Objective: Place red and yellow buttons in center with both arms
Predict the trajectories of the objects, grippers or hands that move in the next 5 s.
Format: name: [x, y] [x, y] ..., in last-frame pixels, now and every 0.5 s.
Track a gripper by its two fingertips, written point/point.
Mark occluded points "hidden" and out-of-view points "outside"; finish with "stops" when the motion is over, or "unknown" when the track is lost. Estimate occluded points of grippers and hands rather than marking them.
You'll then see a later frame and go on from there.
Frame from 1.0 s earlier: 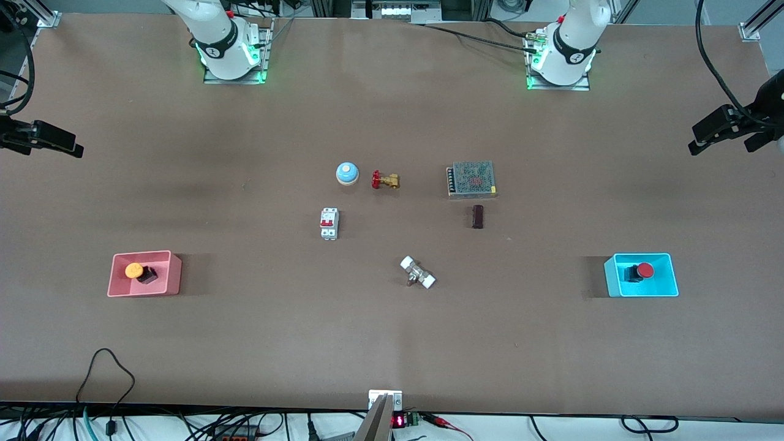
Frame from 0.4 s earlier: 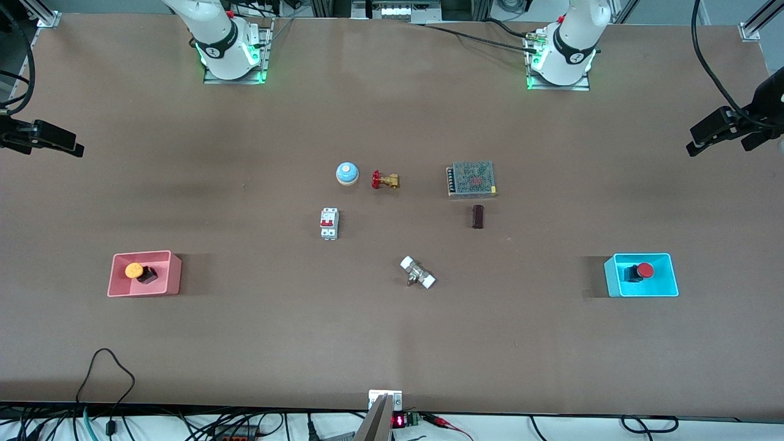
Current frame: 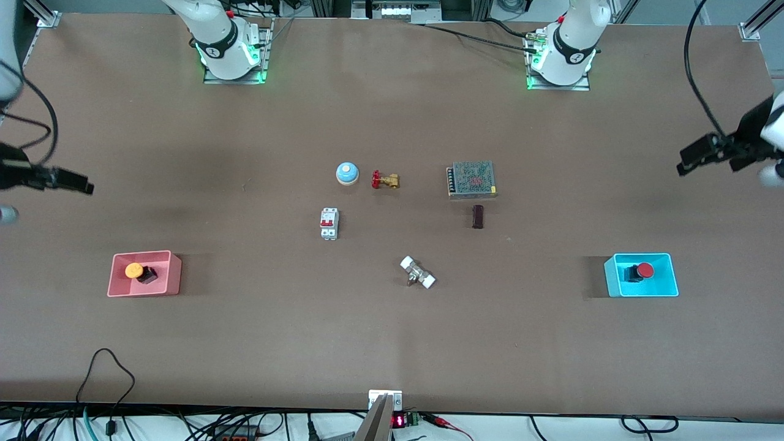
yellow push button: [141, 272] [141, 272] [141, 272] [141, 272] [141, 272] [140, 272] [138, 271] [132, 270] [119, 267] [149, 261] [220, 253]
red push button: [639, 272] [639, 272] [639, 272] [639, 272] [639, 272] [642, 274] [647, 277] [638, 277] [604, 271] [562, 262] [529, 257]
robot's left gripper: [680, 172]/[729, 168] [669, 221]/[713, 217] [654, 250]/[693, 247] [640, 264]/[675, 261] [636, 270]/[670, 267] [631, 269]/[660, 266] [635, 270]/[650, 269] [647, 275]/[664, 274] [617, 269]/[634, 269] [548, 257]/[564, 255] [523, 254]/[538, 252]
robot's right gripper: [45, 186]/[89, 190] [74, 240]/[115, 242] [102, 265]/[139, 264] [117, 269]/[152, 268] [123, 271]/[157, 270] [128, 272]/[158, 270] [131, 272]/[153, 271] [134, 273]/[149, 272] [116, 269]/[132, 268] [140, 262]/[156, 261] [220, 251]/[235, 252]

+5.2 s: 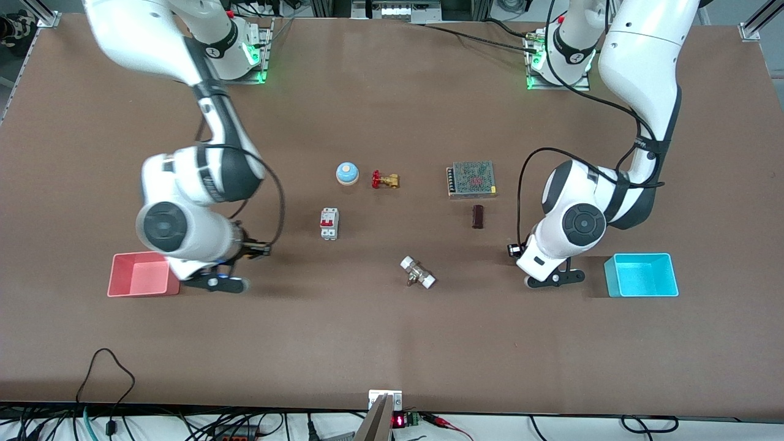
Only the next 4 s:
yellow push button: [249, 250] [282, 245] stops
robot's left gripper: [519, 253]/[534, 251] [515, 256]/[536, 253] [523, 266]/[557, 260] [563, 269]/[599, 259] [611, 253]/[652, 245] [661, 208]/[708, 206] [674, 173]/[725, 172] [671, 160]/[721, 160] [670, 160]/[720, 160]
robot's right gripper: [243, 248]/[259, 250] [281, 242]/[295, 245] [278, 244]/[293, 247] [277, 243]/[292, 246] [267, 242]/[298, 250] [238, 242]/[274, 253] [169, 228]/[207, 242] [55, 207]/[99, 213] [35, 182]/[84, 183]

